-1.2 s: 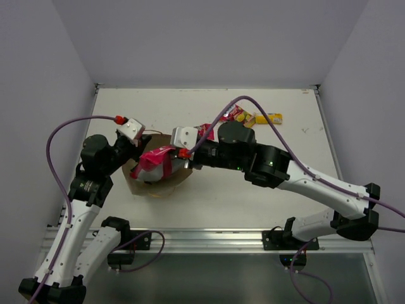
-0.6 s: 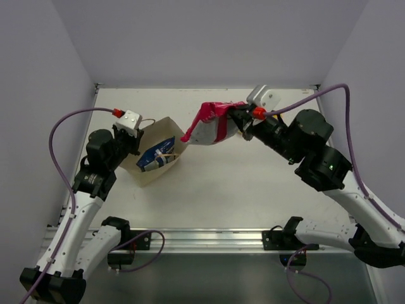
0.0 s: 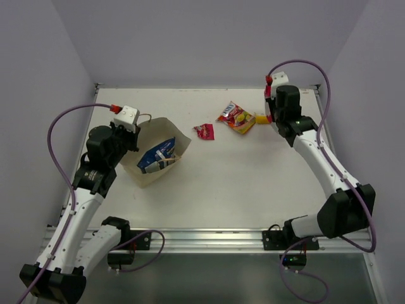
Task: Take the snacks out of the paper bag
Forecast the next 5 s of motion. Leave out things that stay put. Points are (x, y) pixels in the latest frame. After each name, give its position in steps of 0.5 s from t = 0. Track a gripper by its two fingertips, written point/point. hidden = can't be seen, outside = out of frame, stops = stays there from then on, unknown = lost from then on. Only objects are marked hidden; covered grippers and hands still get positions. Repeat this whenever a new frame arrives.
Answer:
brown paper bag: (154, 153) (155, 153) (156, 154) (156, 158) (158, 160) (158, 161) (157, 161) (158, 158) (154, 154) (154, 151) (152, 150)
large pink REAL snack bag: (271, 110) (279, 138) (271, 144) (274, 144) (272, 143) (272, 143) (272, 143) (272, 143) (269, 145) stops
blue Doritos bag: (157, 157) (157, 158) (159, 161) (160, 168) (159, 170) hidden (162, 171) (160, 158) (179, 145) (210, 113) (214, 130)
robot's left gripper: (139, 128)/(139, 128) (139, 128)/(139, 128) (142, 128)/(142, 128) (149, 131)/(149, 131) (150, 132)/(150, 132) (150, 132)/(150, 132) (150, 133)/(150, 133) (150, 133)/(150, 133) (148, 131)/(148, 131) (140, 129)/(140, 129) (136, 130)/(136, 130)
robot's right gripper: (280, 108)/(280, 108) (259, 148)/(261, 147) (224, 132)/(236, 123) (170, 159)/(173, 138) (161, 179)/(160, 157) (160, 182)/(158, 164) (160, 170)/(160, 170) (167, 149)/(167, 149) (192, 139)/(192, 138) (226, 105)/(226, 104) (221, 132)/(222, 131)

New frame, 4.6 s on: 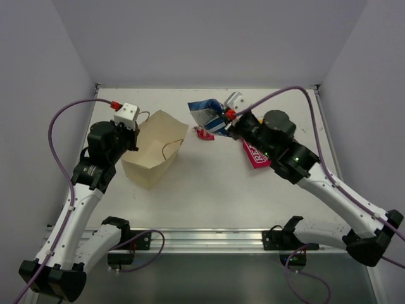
brown paper bag: (153, 150) (152, 150) (150, 149) (149, 144) (147, 131) (146, 124) stops
blue Doritos bag: (211, 117) (216, 134) (221, 152) (223, 161) stops
robot's left gripper: (139, 130)/(139, 130) (136, 130)/(136, 130) (135, 130)/(135, 130) (133, 127)/(133, 127) (126, 109)/(126, 109) (116, 103)/(133, 102) (96, 98)/(123, 96) (79, 124)/(111, 123) (79, 129)/(111, 127) (83, 129)/(114, 128) (85, 130)/(116, 129)
robot's right gripper: (219, 111)/(219, 111) (224, 139)/(224, 138) (208, 180)/(216, 166) (204, 161)/(221, 139) (223, 166)/(242, 148) (231, 162)/(252, 146) (245, 152)/(270, 139) (281, 142)/(309, 139) (299, 147)/(326, 147) (308, 150)/(335, 152) (308, 150)/(334, 152)

